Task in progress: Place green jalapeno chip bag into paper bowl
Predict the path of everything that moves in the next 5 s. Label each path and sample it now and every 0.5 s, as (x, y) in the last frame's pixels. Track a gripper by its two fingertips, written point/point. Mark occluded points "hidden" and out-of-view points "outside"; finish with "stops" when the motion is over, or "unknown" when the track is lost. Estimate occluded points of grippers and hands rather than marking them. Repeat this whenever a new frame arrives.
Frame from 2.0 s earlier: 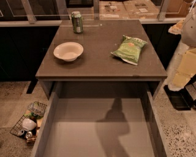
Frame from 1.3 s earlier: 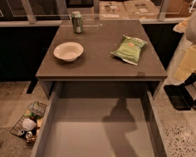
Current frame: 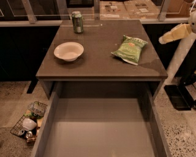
robot gripper with yellow fingers: (160, 41)/(171, 31) (153, 40)/(164, 31) (140, 48)/(150, 39) (126, 52)/(135, 42) (119, 51)/(128, 41) (117, 49)/(125, 41) (116, 48)/(122, 43) (117, 48)/(121, 44) stops

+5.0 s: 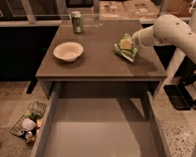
green jalapeno chip bag: (126, 48) (127, 43) (128, 31) (128, 20) (121, 21) (105, 20) (92, 20) (84, 23) (77, 27) (74, 33) (71, 39)
robot gripper with yellow fingers: (119, 47)/(121, 45) (119, 42)/(121, 40) (120, 29)/(122, 27) (119, 18)/(122, 16) (113, 18)/(115, 16) (98, 18)/(100, 16) (85, 17)/(87, 15) (77, 21)/(79, 19) (70, 25)/(72, 23) (66, 31)/(69, 29) (63, 37)/(66, 35)

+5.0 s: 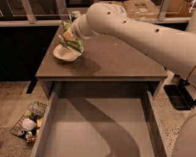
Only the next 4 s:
green jalapeno chip bag: (71, 39) (67, 42) (65, 44) (64, 46) (63, 47) (59, 51) (57, 52) (56, 54) (55, 58)
white paper bowl: (68, 52) (68, 52) (68, 52) (68, 52) (68, 52) (64, 49) (63, 48) (61, 49) (60, 49)
robot gripper with yellow fingers: (63, 37)/(66, 35) (59, 40)/(61, 37) (57, 42)/(60, 40) (56, 44)/(59, 41) (55, 45)/(59, 41) (50, 52)/(57, 40) (48, 54)/(56, 40) (48, 44)/(57, 30) (52, 25)/(61, 12)

